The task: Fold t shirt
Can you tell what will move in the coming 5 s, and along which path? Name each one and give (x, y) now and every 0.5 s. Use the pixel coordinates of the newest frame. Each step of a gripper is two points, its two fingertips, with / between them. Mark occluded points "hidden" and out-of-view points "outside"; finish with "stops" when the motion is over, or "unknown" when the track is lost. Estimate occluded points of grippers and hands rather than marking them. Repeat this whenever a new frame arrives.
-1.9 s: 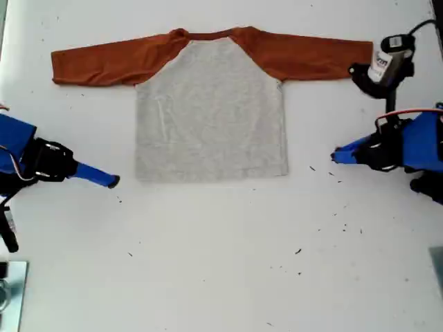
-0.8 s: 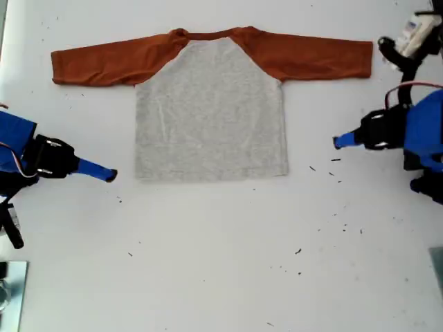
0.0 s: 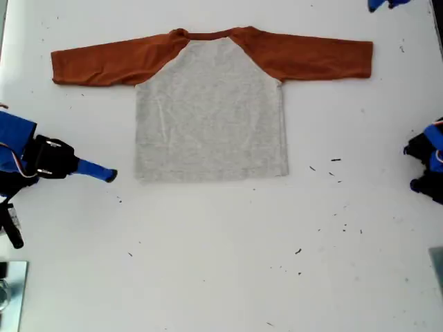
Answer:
grey shirt with rust sleeves: (210, 96) (210, 96) (215, 95) (220, 94) (211, 98) stops
robot's left gripper: (112, 180)/(112, 180) (112, 179)/(112, 179) (112, 179)/(112, 179) (113, 177)/(113, 177) (113, 176)/(113, 176) (114, 175)/(114, 175) (107, 169)/(107, 169) (90, 82)/(90, 82) (60, 60)/(72, 46) (53, 52)/(70, 29) (79, 75)/(93, 60)
robot's right gripper: outside (387, 43)/(357, 45) (381, 45)/(376, 46) (342, 35)/(339, 36) (236, 76)/(224, 80) (341, 104)/(338, 105) (348, 138)/(346, 138) (345, 139)/(342, 139) (344, 139)/(341, 139) stops

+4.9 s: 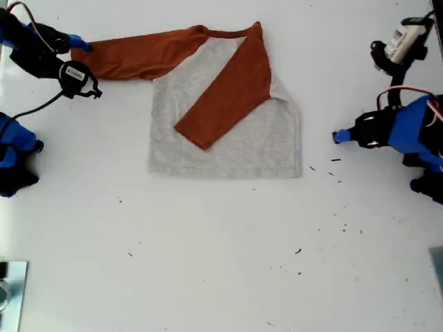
grey shirt with rust sleeves: (208, 100) (215, 103) (222, 106) (225, 109) (225, 109) (225, 109) (225, 109) (225, 109) (230, 121) (239, 135) (237, 104)
robot's left gripper: (77, 76)/(92, 60) (83, 58)/(84, 57) (217, 64)/(224, 63) (178, 68)/(179, 68) (110, 128)/(110, 128) (117, 132)/(122, 131) (147, 156)/(167, 157) (154, 163)/(168, 164) (169, 174)/(169, 174) (168, 207)/(169, 207) (131, 55)/(150, 41)
robot's right gripper: (341, 137)/(339, 137) (342, 137)/(340, 137) (342, 137)/(340, 138) (342, 137)/(340, 138) (342, 137)/(340, 138) (343, 126)/(335, 127) (311, 139)/(284, 145) (303, 152)/(282, 157) (302, 154)/(299, 155) (312, 166)/(309, 167) (355, 32)/(342, 25)

